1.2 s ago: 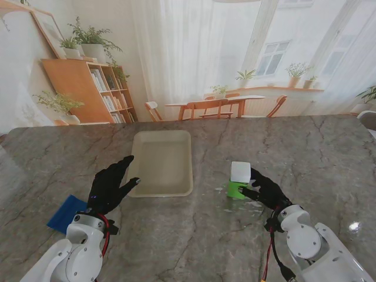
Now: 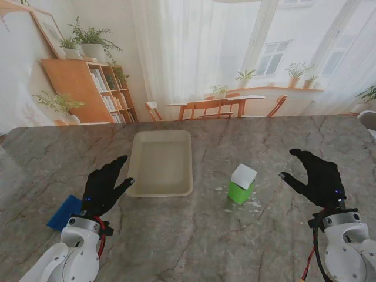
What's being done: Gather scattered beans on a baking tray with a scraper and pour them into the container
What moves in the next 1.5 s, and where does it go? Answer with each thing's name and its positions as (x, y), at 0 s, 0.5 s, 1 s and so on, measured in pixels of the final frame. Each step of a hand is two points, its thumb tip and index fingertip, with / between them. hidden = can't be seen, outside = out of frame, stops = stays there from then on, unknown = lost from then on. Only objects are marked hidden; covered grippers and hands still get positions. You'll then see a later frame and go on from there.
left robot hand: (133, 180)/(126, 156) (131, 176)/(125, 157) (132, 174)/(126, 158) (136, 173)/(130, 159)
right robot hand: (280, 175)/(290, 151) (273, 167)/(281, 153) (267, 165)/(275, 156) (263, 167)/(271, 158)

